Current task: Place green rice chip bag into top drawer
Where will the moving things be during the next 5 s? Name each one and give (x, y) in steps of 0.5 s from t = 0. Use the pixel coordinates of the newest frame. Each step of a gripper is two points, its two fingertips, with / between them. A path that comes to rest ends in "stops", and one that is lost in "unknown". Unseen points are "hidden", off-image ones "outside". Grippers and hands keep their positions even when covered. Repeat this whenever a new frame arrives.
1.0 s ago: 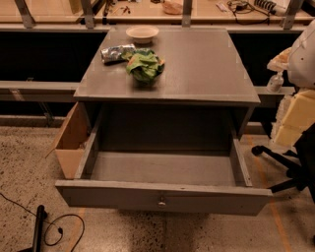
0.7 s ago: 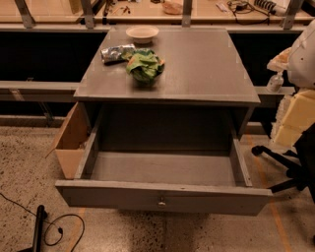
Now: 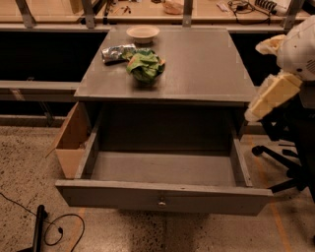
green rice chip bag: (144, 65) (144, 65) (144, 65) (144, 65) (144, 65) (144, 65) (144, 65) (138, 65) (131, 66) (136, 70) (150, 81)
robot gripper with yellow fingers: (249, 118)/(256, 48) (218, 96)/(238, 36) (188, 84)/(218, 34) (189, 79)/(222, 29) (178, 83)/(209, 35) (160, 86)/(189, 43) (139, 88)/(170, 48) (133, 83)/(155, 54) (127, 78)/(139, 60) (135, 76)/(143, 63) (154, 83)/(160, 72)

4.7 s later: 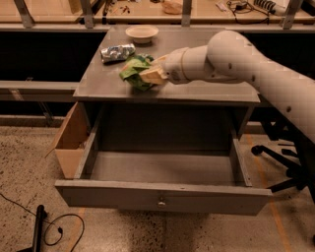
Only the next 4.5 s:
green rice chip bag: (139, 72) (155, 85) (162, 105) (164, 129) (162, 145) (160, 154) (157, 152) (166, 164) stops
robot gripper with yellow fingers: (140, 75)/(148, 64) (160, 86)/(166, 76) (169, 106)/(174, 95) (172, 130)/(176, 118) (169, 146)/(173, 134) (164, 154)/(168, 142) (162, 152)/(166, 142) (159, 151)/(172, 126) (163, 149)/(187, 105) (175, 130)/(197, 94)

